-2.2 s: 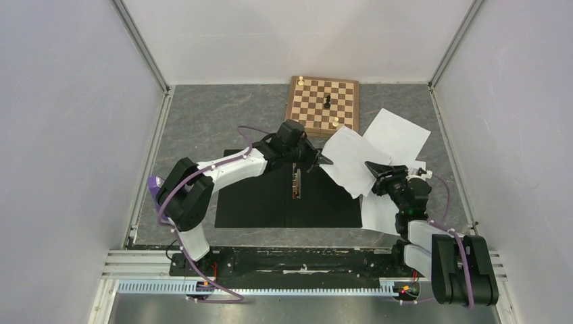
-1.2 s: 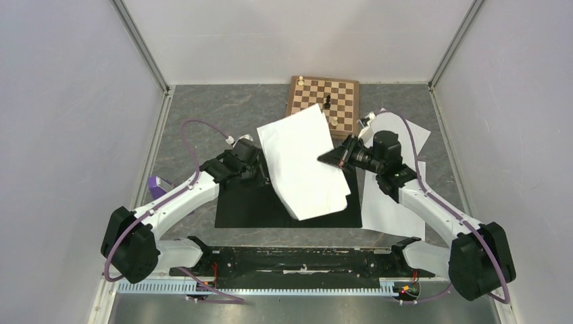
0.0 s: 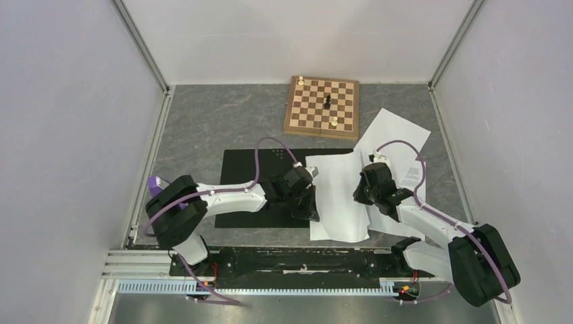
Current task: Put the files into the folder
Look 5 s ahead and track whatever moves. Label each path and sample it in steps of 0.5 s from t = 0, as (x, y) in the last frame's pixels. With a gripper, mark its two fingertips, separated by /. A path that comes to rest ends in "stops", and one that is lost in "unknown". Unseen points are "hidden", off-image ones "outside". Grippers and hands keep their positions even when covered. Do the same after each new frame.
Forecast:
stack of white papers: (338, 197) (332, 191) (328, 187) (327, 187) (325, 188) stops
robot's left gripper: (319, 219)/(319, 219) (317, 223)/(317, 223) (316, 220)/(316, 220) (303, 213)/(307, 213) (274, 190)/(274, 190) (270, 196)/(270, 196) stops
robot's right gripper: (354, 194)/(355, 194) (346, 187)/(346, 187) (332, 182)/(332, 182) (342, 188)/(342, 188) (346, 190)/(346, 190) (342, 187)/(342, 187) (334, 187)/(334, 187) (328, 184)/(346, 187) (328, 178)/(349, 180) (329, 176)/(352, 177) (331, 181)/(355, 182)

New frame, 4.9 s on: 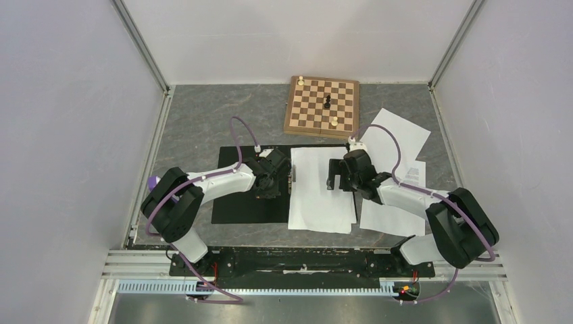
robot's left gripper: (270, 196)/(270, 196) (270, 196)/(270, 196) (269, 195)/(269, 195) (268, 196)/(268, 196) (268, 196)/(268, 196) (268, 196)/(268, 196) (285, 155)/(287, 155) (286, 143)/(287, 142) (285, 142)/(286, 142) (279, 137)/(280, 137) (277, 140)/(278, 139)
robot's right gripper: (328, 182)/(352, 182) (332, 170)/(356, 172) (328, 162)/(351, 165) (325, 159)/(348, 161) (324, 157)/(347, 158) (322, 159)/(345, 157) (326, 154)/(350, 152) (326, 221)/(348, 214) (320, 241)/(342, 235) (320, 228)/(342, 225) (318, 226)/(342, 222)

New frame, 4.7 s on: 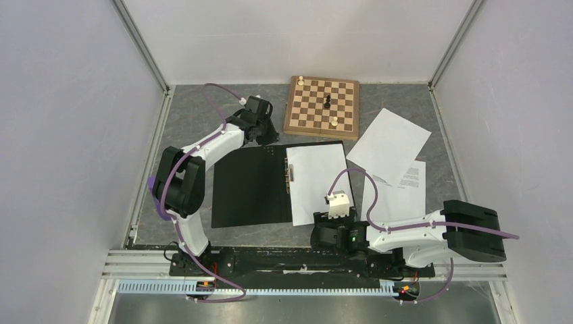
blank white sheet: (389, 147) (389, 147) (389, 147) (389, 147) (389, 147) (389, 147) (389, 147) (389, 147) (389, 147) (388, 154) (387, 161)
robot's left gripper: (278, 139)/(278, 139) (277, 141)/(277, 140) (276, 140)/(277, 140) (276, 142)/(277, 142) (277, 142)/(277, 141) (283, 148)/(287, 146) (332, 146)/(341, 145) (353, 150)/(362, 150) (357, 154)/(367, 154) (363, 165)/(373, 165) (363, 187)/(373, 188)
robot's right gripper: (319, 227)/(342, 223) (317, 223)/(340, 220) (316, 222)/(341, 218) (315, 220)/(340, 216) (316, 224)/(341, 219) (341, 190)/(368, 193) (394, 144)/(413, 160) (407, 147)/(424, 165) (408, 159)/(426, 178) (411, 170)/(429, 190) (413, 177)/(432, 196)

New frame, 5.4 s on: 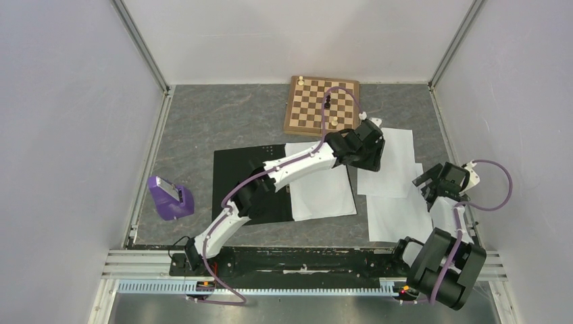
blank white sheet: (387, 161) (386, 161) (386, 160) (389, 158) (395, 155) (393, 131) (388, 109) (377, 96) (371, 98) (348, 137) (327, 174)
white sheet with printed text: (398, 202) (397, 201) (392, 198) (390, 194) (388, 189) (383, 169) (376, 153) (365, 145) (359, 144) (342, 176) (328, 206)
robot's left gripper: (366, 165)/(378, 168) (359, 167)/(372, 170) (364, 173)/(376, 175) (366, 175)/(376, 176) (366, 169)/(376, 170) (330, 142)/(341, 137) (341, 144)/(349, 134) (346, 135)/(351, 125) (348, 126)/(350, 120) (330, 155)/(330, 155) (308, 190)/(308, 190)
robot's right gripper: (420, 184)/(438, 205) (413, 177)/(428, 197) (397, 169)/(412, 186) (391, 175)/(403, 187) (402, 173)/(403, 174) (401, 148)/(402, 148) (390, 122)/(390, 123) (382, 115)/(383, 116) (381, 117)/(381, 117) (363, 146)/(376, 153) (356, 183)/(373, 189)

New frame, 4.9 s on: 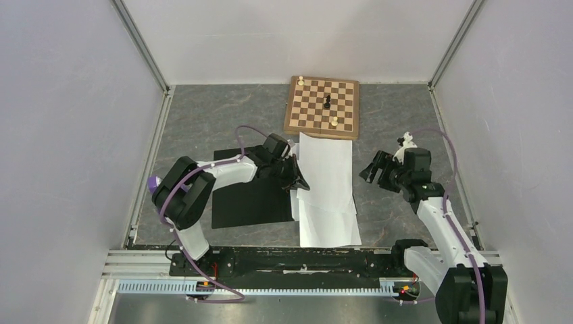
blank white sheet: (326, 174) (330, 176) (336, 154) (350, 136) (362, 126) (365, 122) (349, 136) (344, 150) (343, 165) (343, 157) (333, 141)
white sheet with printed text: (328, 205) (329, 209) (326, 196) (324, 176) (326, 161) (330, 148) (335, 157) (335, 168) (336, 175) (336, 165) (330, 148)
robot's left gripper: (309, 188)/(309, 188) (311, 194)/(311, 194) (315, 181)/(315, 181) (319, 167)/(319, 167) (317, 157)/(317, 157) (319, 139)/(319, 139) (321, 143)/(323, 146) (325, 147)/(329, 152) (330, 157)/(334, 162) (334, 154)/(334, 154) (320, 136)/(320, 136)
robot's right gripper: (360, 173)/(377, 179) (352, 184)/(371, 188) (356, 159)/(376, 162) (355, 150)/(369, 139) (358, 147)/(360, 129) (353, 151)/(355, 140) (348, 142)/(348, 142) (347, 156)/(352, 153) (349, 163)/(357, 158) (346, 157)/(356, 149) (341, 155)/(349, 145)

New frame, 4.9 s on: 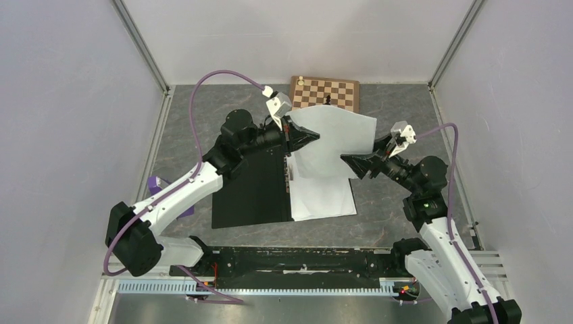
blank white sheet: (333, 141) (331, 141) (328, 172) (321, 178) stops
white sheet with printed text: (329, 149) (330, 146) (328, 175) (321, 179) stops
robot's left gripper: (320, 135)/(320, 135) (320, 134)/(320, 134) (312, 161)/(312, 161) (293, 160)/(305, 159) (273, 168)/(274, 167) (278, 174)/(278, 174) (280, 173)/(280, 173) (281, 172)/(281, 172) (282, 168)/(282, 168) stops
robot's right gripper: (341, 155)/(350, 144) (343, 139)/(343, 139) (334, 166)/(335, 166) (336, 173)/(336, 173) (329, 167)/(329, 167) (325, 170)/(326, 170) (326, 169)/(326, 169) (320, 170)/(333, 168) (328, 169)/(350, 166) (332, 169)/(354, 167) (331, 174)/(353, 173)

